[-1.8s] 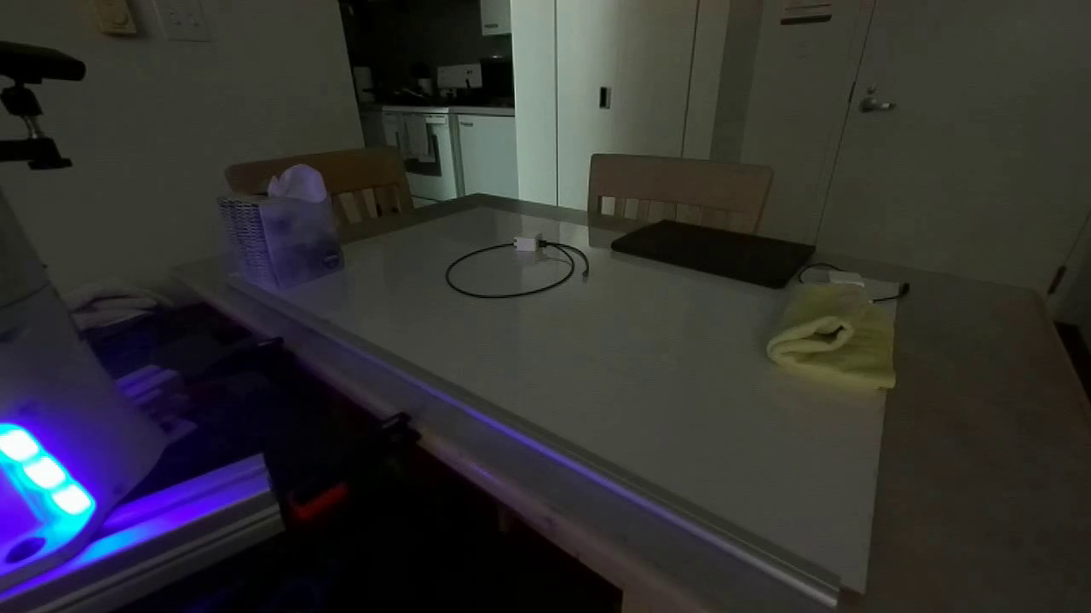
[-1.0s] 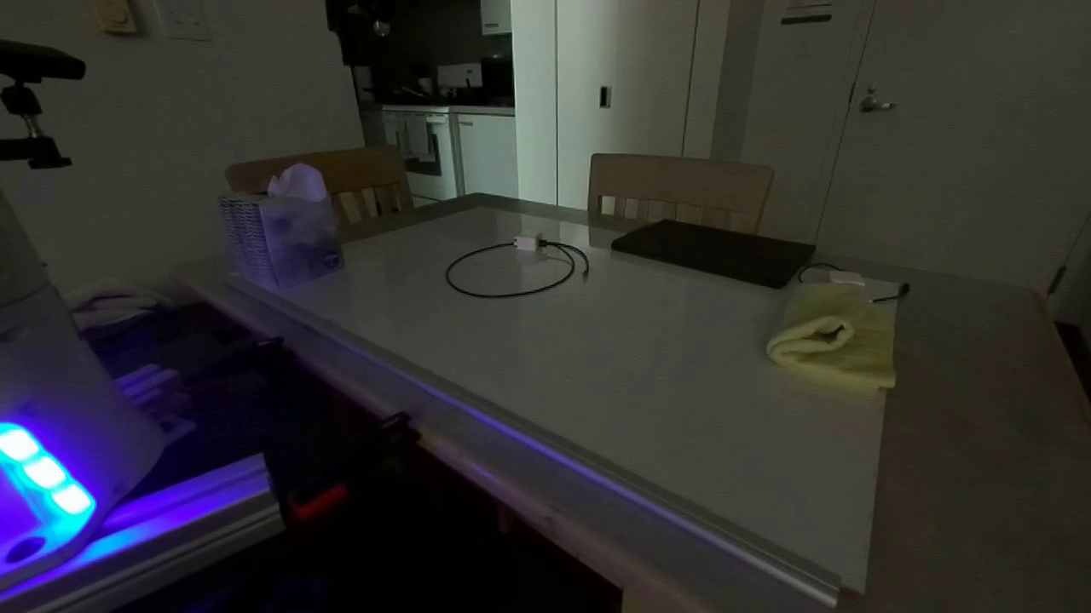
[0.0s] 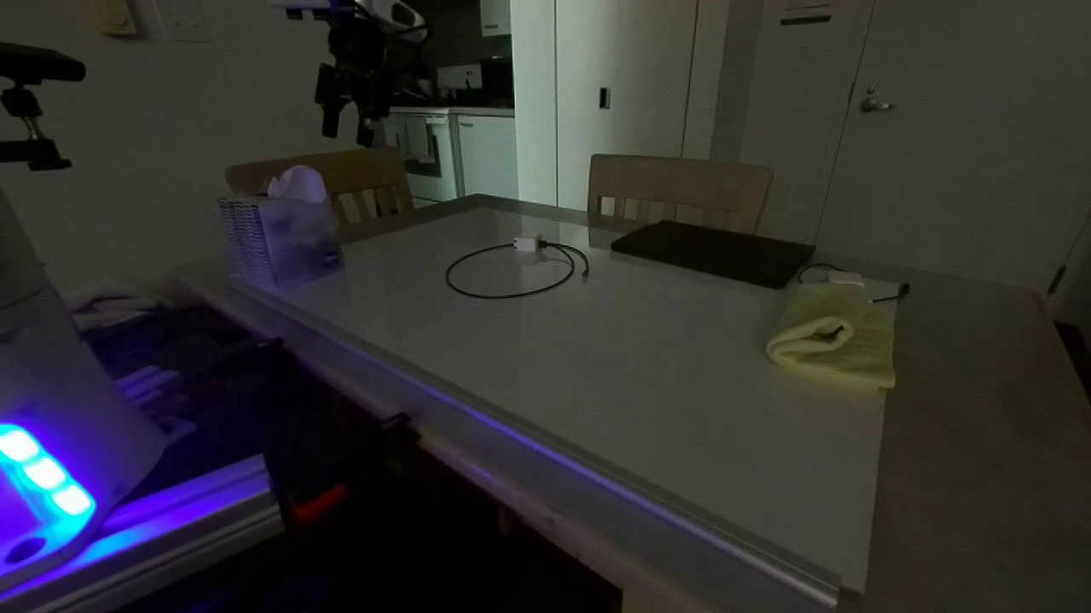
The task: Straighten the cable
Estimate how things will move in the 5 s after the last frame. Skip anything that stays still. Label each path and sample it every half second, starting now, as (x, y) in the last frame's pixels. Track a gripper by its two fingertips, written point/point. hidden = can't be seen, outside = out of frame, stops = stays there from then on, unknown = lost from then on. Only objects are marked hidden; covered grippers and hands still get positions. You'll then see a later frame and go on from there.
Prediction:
gripper: (367, 142)/(334, 134) (359, 181)/(324, 170) (360, 180)/(324, 169) (397, 176)/(362, 168) (438, 192)/(416, 183) (447, 204)/(429, 196) (467, 209)/(457, 202) (491, 230)/(491, 221) (496, 236)/(498, 226) (494, 234)/(501, 223) (502, 241)/(514, 229)

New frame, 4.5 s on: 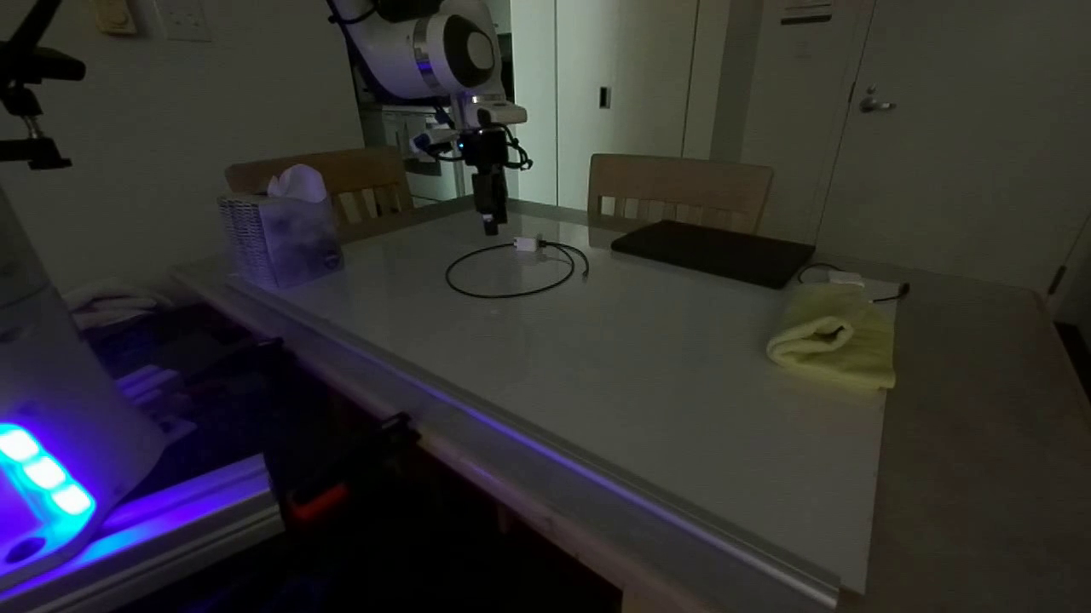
white power adapter: (527, 243) (527, 243) (533, 243) (536, 243) (537, 243) (537, 243) (536, 244) (542, 242) (553, 238) (597, 234) (604, 237)
gripper: (494, 233)/(501, 222) (503, 242)/(516, 230) (515, 242)/(529, 229) (516, 239)/(533, 226) (523, 235)/(540, 221) (530, 247)/(551, 233) (536, 248)/(548, 240) (545, 244)/(558, 237) (549, 242)/(564, 235) (590, 241)/(612, 232) (591, 244)/(613, 236)

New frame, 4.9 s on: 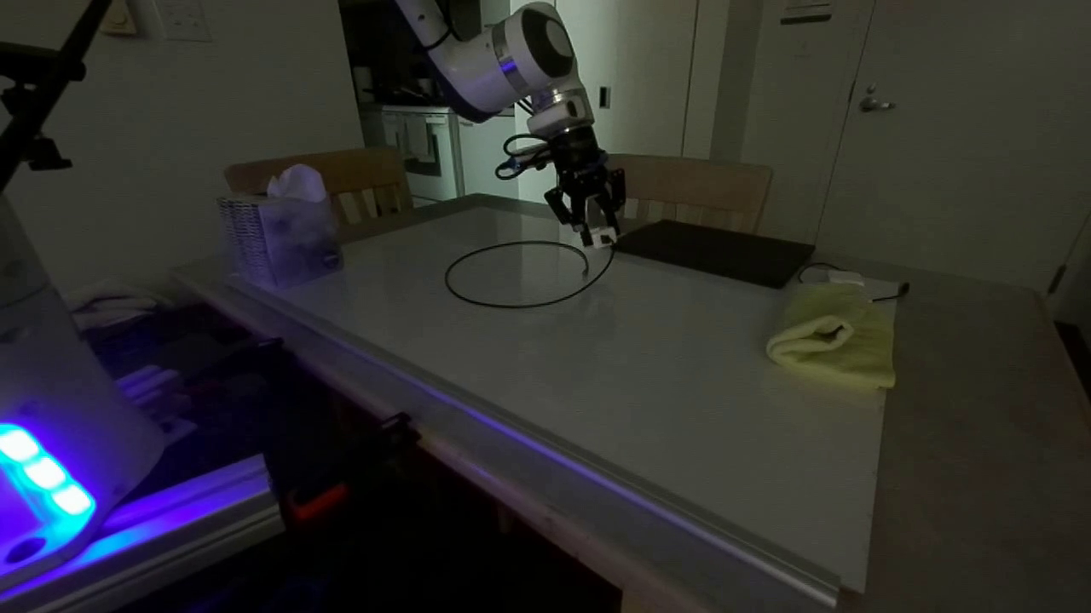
white power adapter: (602, 237) (615, 240) (626, 233) (637, 228) (643, 231) (644, 251) (667, 285) (670, 280) (670, 263) (672, 263) (668, 281)
gripper: (591, 244)/(614, 235) (602, 248)/(630, 238) (625, 233)/(655, 222) (628, 233)/(660, 223) (627, 238)/(659, 228) (630, 248)/(663, 238) (649, 293)/(684, 293) (671, 279)/(706, 285) (655, 261)/(685, 270) (653, 263)/(682, 271) (653, 281)/(682, 289)

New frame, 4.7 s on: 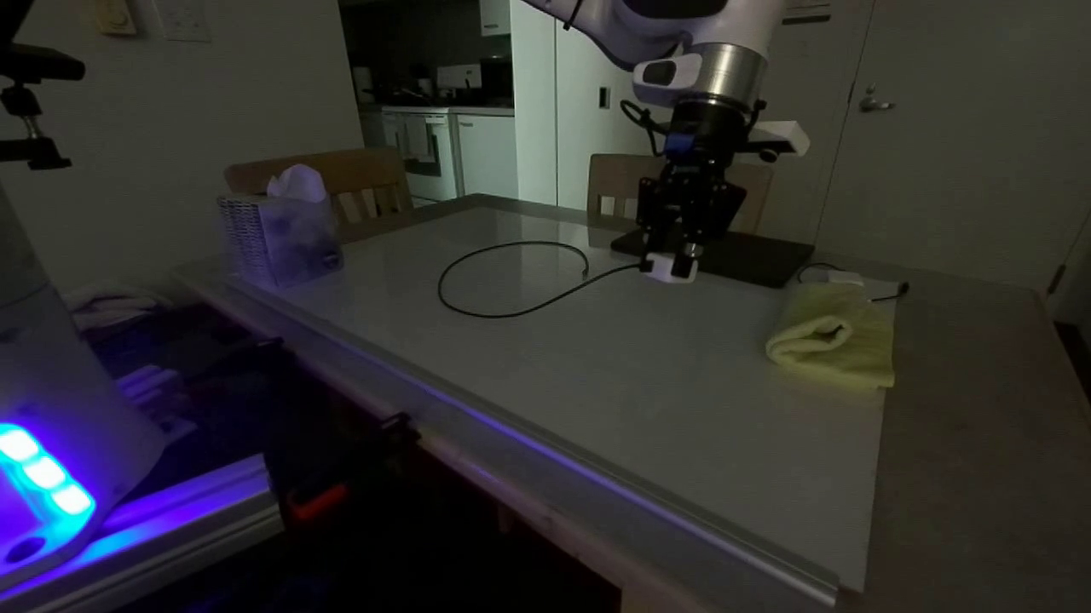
black cable: (532, 279) (528, 287) (524, 294) (520, 302) stops
white power adapter: (670, 267) (666, 293) (663, 320) (660, 344) stops
gripper: (652, 267)/(681, 275) (662, 303)/(692, 313) (649, 332)/(679, 343) (641, 342)/(670, 353) (639, 323)/(692, 340) (635, 252)/(696, 259) (582, 196)/(642, 208) (568, 190)/(627, 205) (540, 188)/(596, 212) (507, 195)/(559, 224) (500, 203)/(552, 232)

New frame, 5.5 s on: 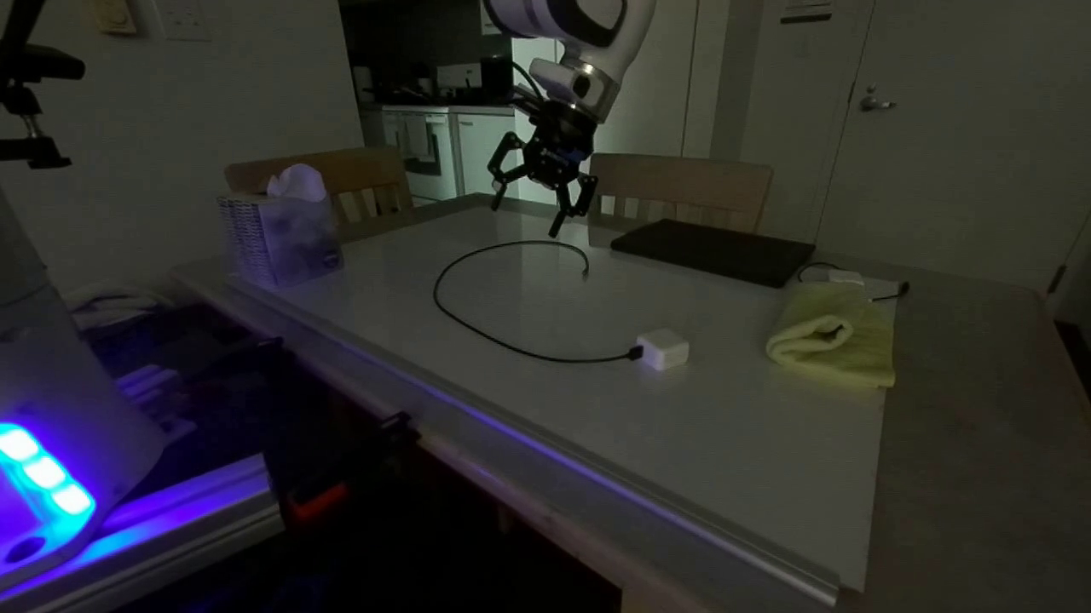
gripper: (498, 215)/(551, 238) (511, 241)/(564, 250) (512, 245)/(566, 254) (515, 263)/(568, 272) (530, 261)/(582, 266) (533, 261)/(585, 265) (564, 258)/(614, 249) (573, 270)/(622, 259) (574, 271)/(624, 260) (567, 270)/(612, 261) (568, 270)/(588, 266)

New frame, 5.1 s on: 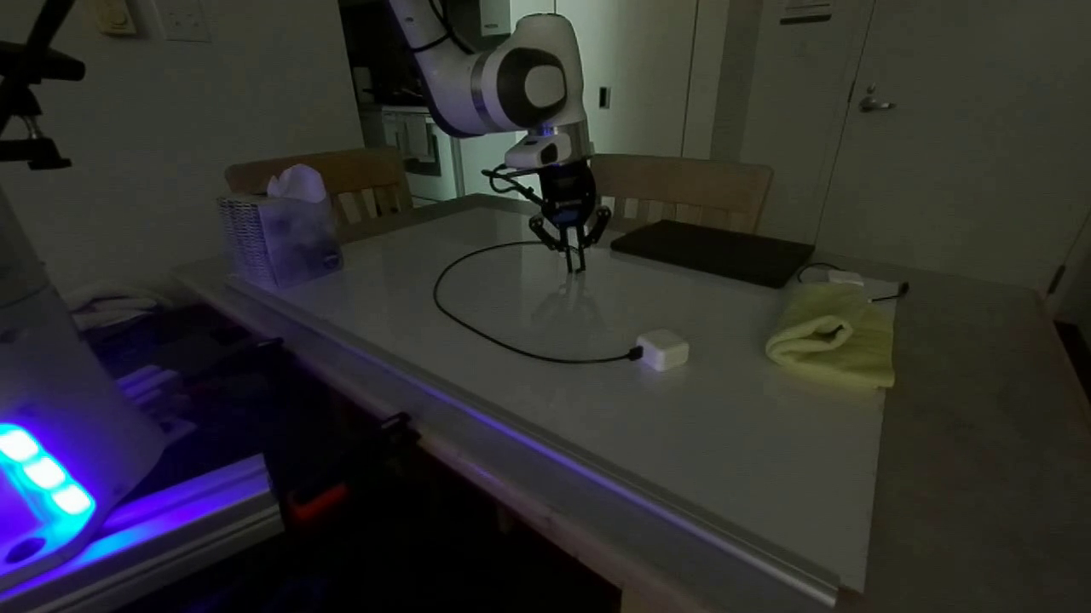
gripper: (571, 269)/(582, 267) (560, 258)/(561, 258) (554, 251)/(555, 251) (541, 240)/(541, 239) (540, 242)/(557, 236) (549, 258)/(589, 245) (542, 271)/(588, 260) (542, 272)/(584, 266) (559, 267)/(575, 265) (553, 256)/(555, 256) (532, 239)/(534, 239)

